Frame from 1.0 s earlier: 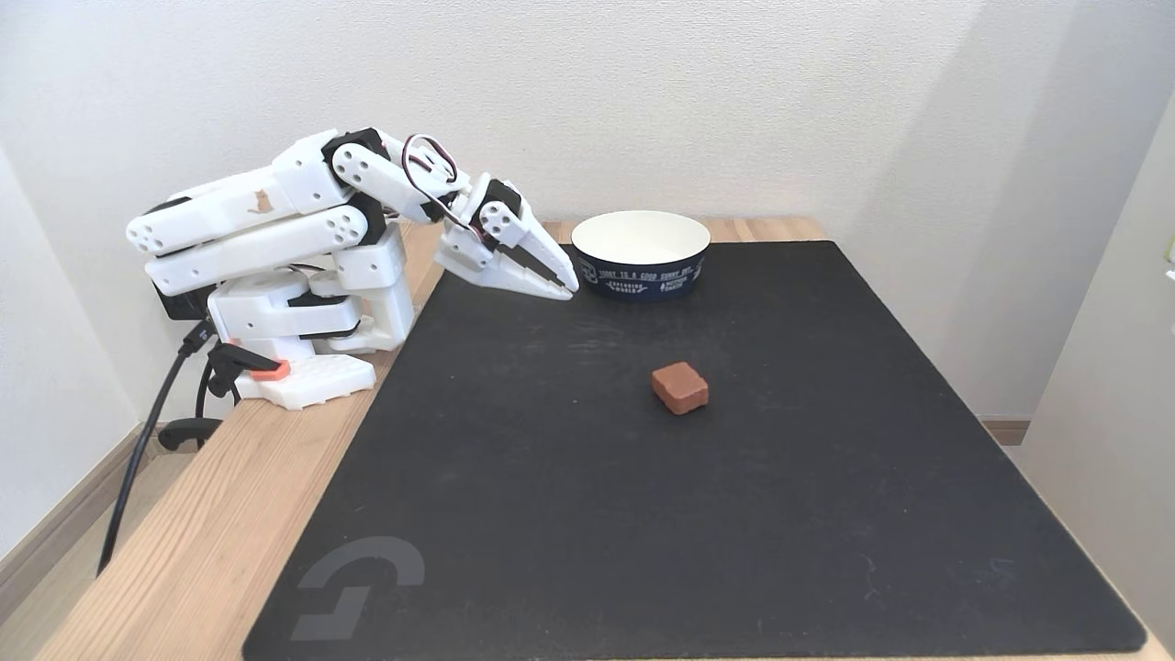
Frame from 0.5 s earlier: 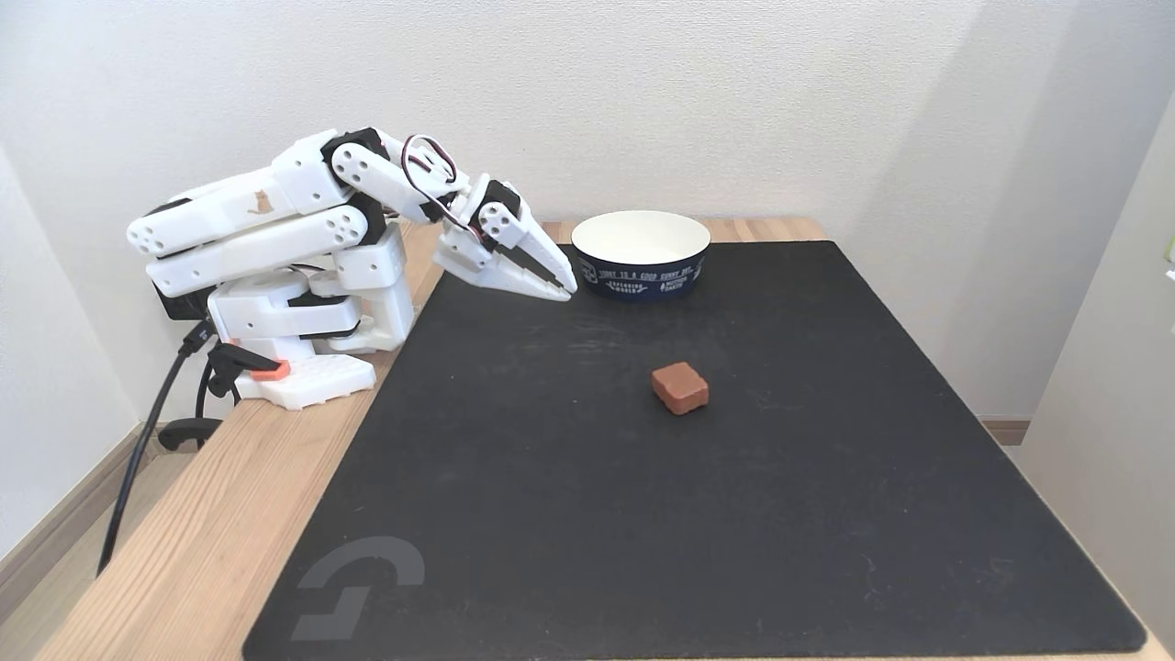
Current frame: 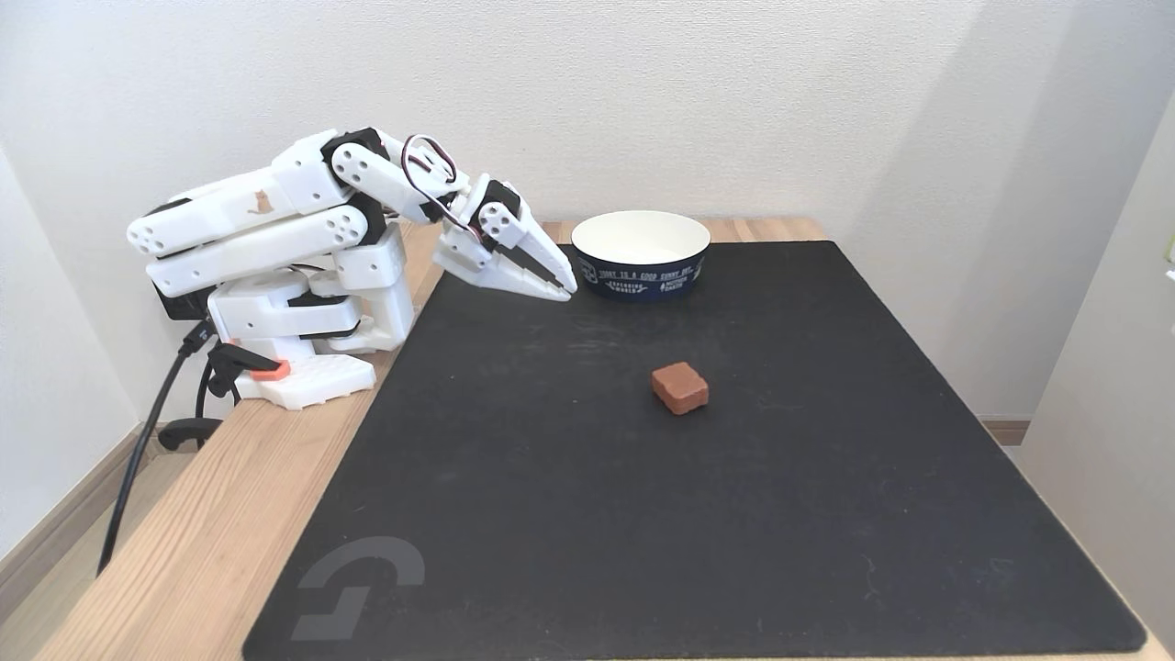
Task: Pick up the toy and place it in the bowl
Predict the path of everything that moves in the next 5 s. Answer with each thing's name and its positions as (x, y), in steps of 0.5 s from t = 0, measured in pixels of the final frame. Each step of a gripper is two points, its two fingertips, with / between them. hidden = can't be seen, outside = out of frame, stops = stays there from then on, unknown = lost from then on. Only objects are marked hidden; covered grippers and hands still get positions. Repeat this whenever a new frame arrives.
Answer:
brown toy block: (679, 387) (679, 387) (679, 387) (679, 387) (679, 387) (679, 387) (674, 387) (680, 356) (682, 259) (654, 201) (649, 241)
white robot gripper: (569, 297)/(575, 290) (569, 297)/(578, 286) (571, 295)/(619, 232) (594, 303)/(664, 244) (658, 387)/(743, 342) (643, 412)/(727, 380) (646, 412)/(713, 389) (662, 384)/(708, 369) (668, 288)/(709, 267) (646, 217)/(675, 190) (632, 230)/(653, 211)

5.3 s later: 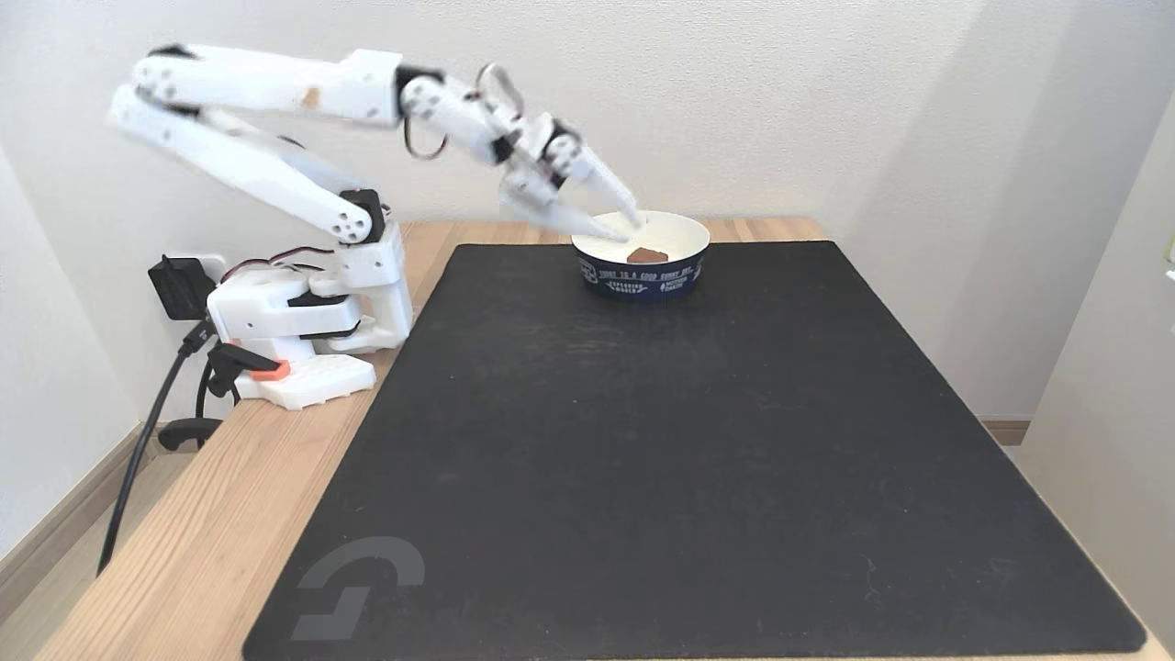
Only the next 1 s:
white robot gripper: (624, 239)/(641, 224) (575, 298)/(593, 281) (566, 304)/(577, 293)

